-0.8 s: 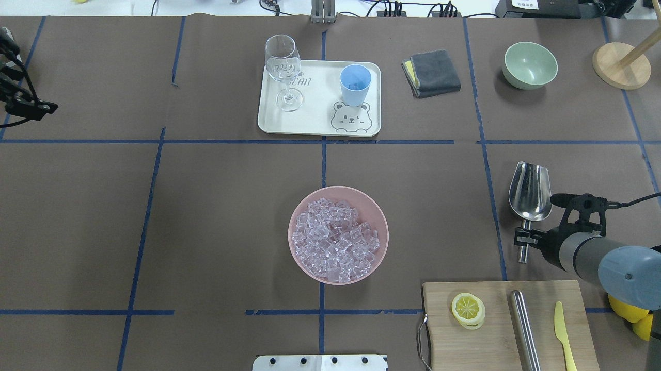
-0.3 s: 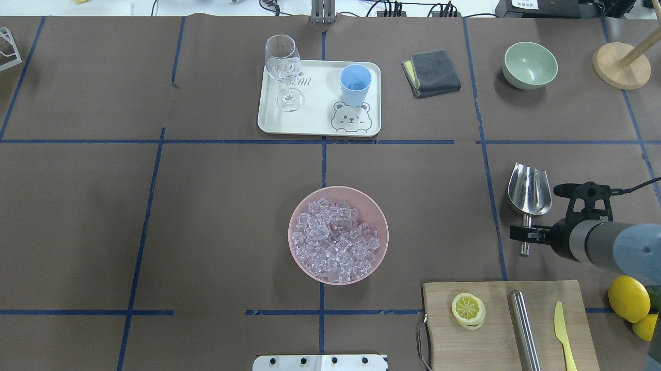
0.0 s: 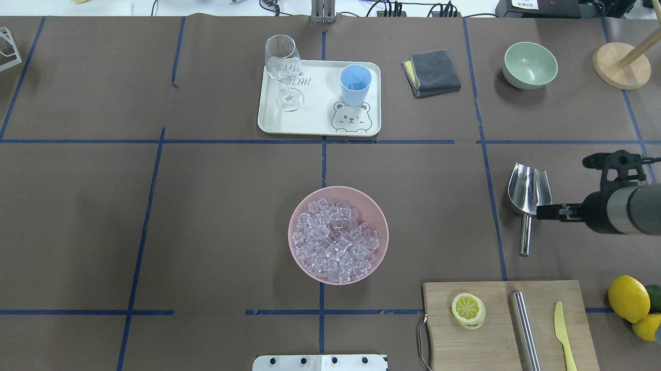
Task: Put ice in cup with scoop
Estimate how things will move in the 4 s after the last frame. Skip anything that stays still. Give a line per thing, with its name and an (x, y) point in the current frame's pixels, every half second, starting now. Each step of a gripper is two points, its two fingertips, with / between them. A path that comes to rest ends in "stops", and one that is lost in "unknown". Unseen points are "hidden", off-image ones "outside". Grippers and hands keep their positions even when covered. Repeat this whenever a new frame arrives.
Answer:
robot's right gripper: (541, 213)/(582, 214) (636, 181)/outside outside outside outside outside outside outside outside

